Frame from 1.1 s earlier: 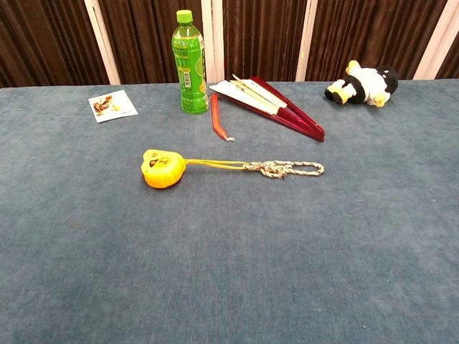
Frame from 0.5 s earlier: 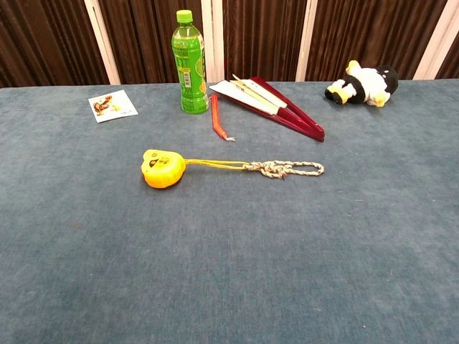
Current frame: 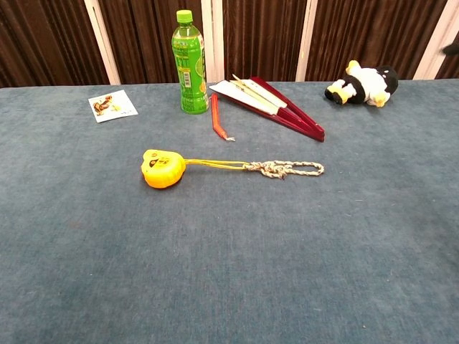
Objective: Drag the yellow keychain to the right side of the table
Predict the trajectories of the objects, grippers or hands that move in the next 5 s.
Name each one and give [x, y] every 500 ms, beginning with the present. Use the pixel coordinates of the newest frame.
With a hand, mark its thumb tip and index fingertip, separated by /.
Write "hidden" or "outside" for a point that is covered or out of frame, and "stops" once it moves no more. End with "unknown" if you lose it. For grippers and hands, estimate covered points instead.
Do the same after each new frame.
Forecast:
yellow tape measure keychain: [164, 168] [164, 168] [164, 168] [164, 168] [164, 168] [164, 168] [164, 168] [164, 168] [176, 170] [210, 178] [280, 186]
robot hand: [458, 123]/[443, 52] [350, 163]/[329, 125] [315, 178]/[308, 159] [314, 175]/[312, 163] [313, 177]/[314, 169] [313, 179]/[315, 171] [312, 175]/[315, 169] [313, 168]/[316, 163] [337, 157]/[341, 151] [375, 140]/[378, 134] [435, 113]/[439, 107]

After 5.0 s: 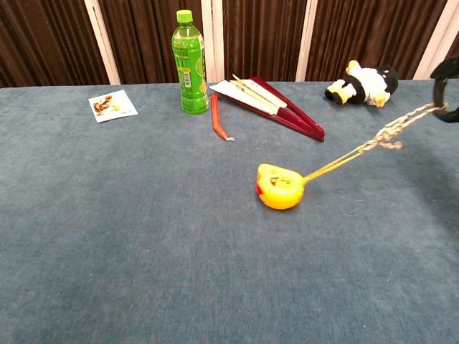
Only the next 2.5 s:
yellow tape measure keychain: [280, 186] [360, 183] [400, 169] [418, 161] stops
robot's right hand: [426, 90] outside outside outside outside outside

